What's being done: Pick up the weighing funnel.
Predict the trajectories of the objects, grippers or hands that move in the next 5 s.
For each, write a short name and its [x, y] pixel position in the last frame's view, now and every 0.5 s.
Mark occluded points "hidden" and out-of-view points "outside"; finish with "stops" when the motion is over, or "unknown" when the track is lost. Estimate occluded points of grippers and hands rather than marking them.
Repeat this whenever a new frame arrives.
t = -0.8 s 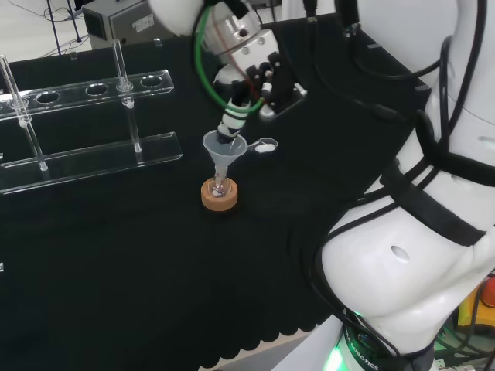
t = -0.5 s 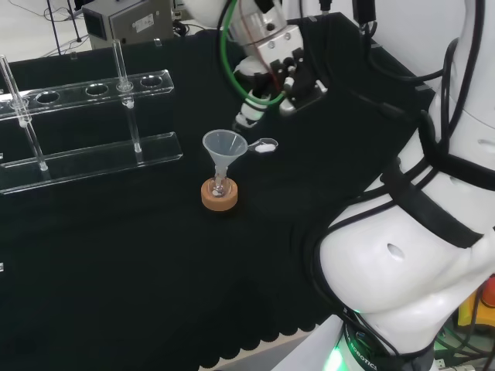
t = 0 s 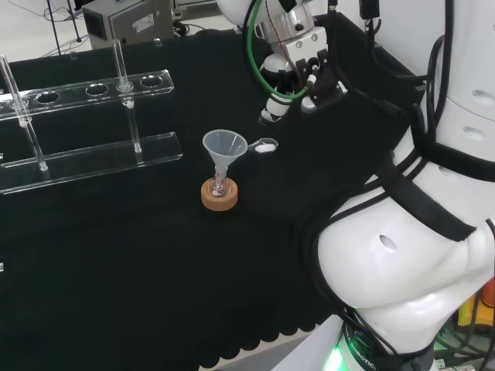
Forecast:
robot's hand: [263, 99] [284, 103] [280, 123] [270, 129] [267, 135] [268, 140] [268, 141] [267, 144] stops

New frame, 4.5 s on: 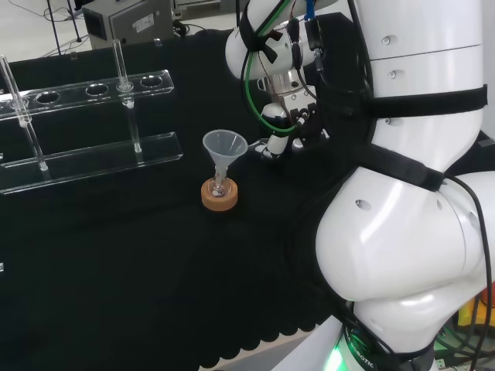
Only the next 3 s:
small glass weighing funnel with white powder: [260, 145] [260, 145] [260, 145] [260, 145] [260, 143] [260, 133] [260, 121]
robot's hand: [271, 143] [271, 144] [265, 145] [264, 145] [270, 149] [272, 134] [277, 115]

